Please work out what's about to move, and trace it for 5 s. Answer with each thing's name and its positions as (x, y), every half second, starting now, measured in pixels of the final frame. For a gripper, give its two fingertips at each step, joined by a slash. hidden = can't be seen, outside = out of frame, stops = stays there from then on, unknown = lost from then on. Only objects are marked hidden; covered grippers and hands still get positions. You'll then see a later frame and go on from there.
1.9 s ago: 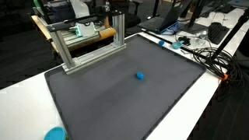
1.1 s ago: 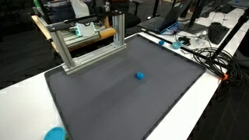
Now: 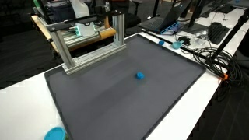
gripper: outside outside outside (98, 3)/(112, 2) (99, 6)/(113, 4) (99, 7)/(113, 6) (99, 9)/(112, 8) (99, 8)/(112, 7) (99, 8)/(112, 7) (102, 10)/(110, 9) (97, 9)/(110, 8)

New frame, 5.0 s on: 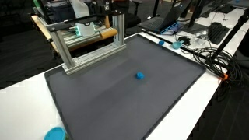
wooden roller with black mount: (107, 26) (107, 26) (107, 26) (108, 25) (108, 25) (109, 26) (116, 26) (123, 26) (130, 30) (136, 40) (142, 49)
gripper: (97, 9)/(110, 8) (101, 10)/(109, 9) (100, 11)/(111, 9) (102, 12)/(110, 11) (102, 12)/(109, 11) (102, 12)/(109, 11) (106, 10)/(113, 8) outside (126, 23)/(135, 22) (127, 22)/(136, 22) (139, 35)/(147, 33)

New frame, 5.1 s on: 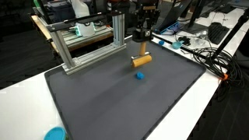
wooden roller with black mount: (142, 50) (144, 58) (141, 61) (140, 62) (140, 64) (141, 64) (141, 65) (140, 65) (140, 65) stops
gripper: (140, 37)/(147, 35) (142, 48)/(149, 45) (138, 50)/(146, 48) (138, 51)/(145, 49) (138, 54)/(145, 52) (139, 55)/(145, 53) (139, 55)/(145, 53) (138, 56)/(144, 54) (137, 57)/(144, 54) (140, 58)/(147, 55) (140, 58)/(147, 55)

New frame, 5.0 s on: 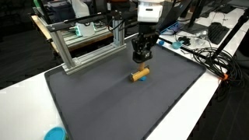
wooden roller with black mount: (142, 66) (142, 67) (143, 67) (143, 68) (144, 69) (145, 70) (149, 72) (153, 67) (143, 69) (140, 64) (142, 52)
gripper: (140, 58)/(147, 55) (140, 58)/(147, 56) (141, 59)/(148, 56) (142, 60)/(149, 57) (143, 60)/(150, 58) (143, 61)/(151, 59) (145, 62)/(154, 61) (151, 56)/(159, 54) (141, 60)/(148, 58) (136, 56)/(142, 54) (142, 40)/(147, 37)

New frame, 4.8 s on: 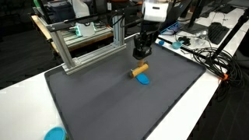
wooden roller with black mount: (141, 62) (143, 36) (145, 35) (151, 33) (159, 31) (149, 39) (142, 49) (142, 56) (144, 60) (142, 68) (141, 70)
gripper: (140, 54)/(146, 51) (144, 22)/(148, 19) (146, 24)/(149, 20) (157, 14)/(155, 10) (164, 15)/(161, 11) (155, 27)/(150, 22) (145, 43)/(140, 37) (151, 47)/(144, 43) (148, 51)/(142, 47) (146, 60)/(140, 56) (145, 61)/(139, 57)

